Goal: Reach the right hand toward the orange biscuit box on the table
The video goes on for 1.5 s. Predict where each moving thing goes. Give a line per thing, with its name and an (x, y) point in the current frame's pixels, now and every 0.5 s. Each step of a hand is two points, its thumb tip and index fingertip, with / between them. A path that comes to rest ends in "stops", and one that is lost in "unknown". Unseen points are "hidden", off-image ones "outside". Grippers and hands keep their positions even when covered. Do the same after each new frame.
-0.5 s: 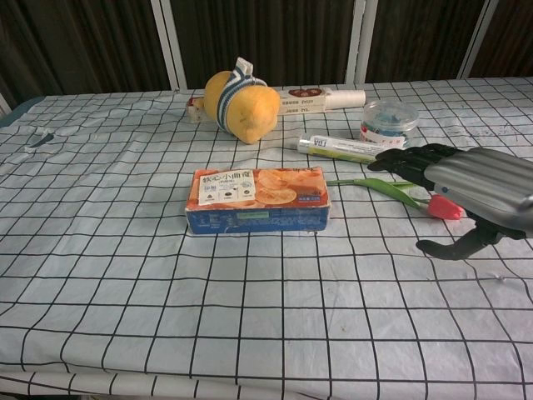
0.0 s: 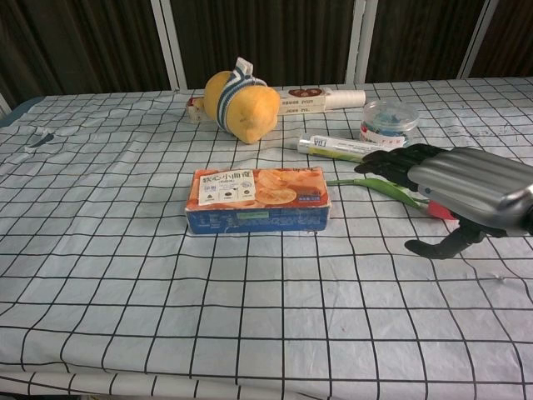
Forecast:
five-fingered robot hand: (406, 244)/(356, 169) (366, 235)/(320, 174) (339, 213)/(301, 187) (357, 215)/(315, 181)

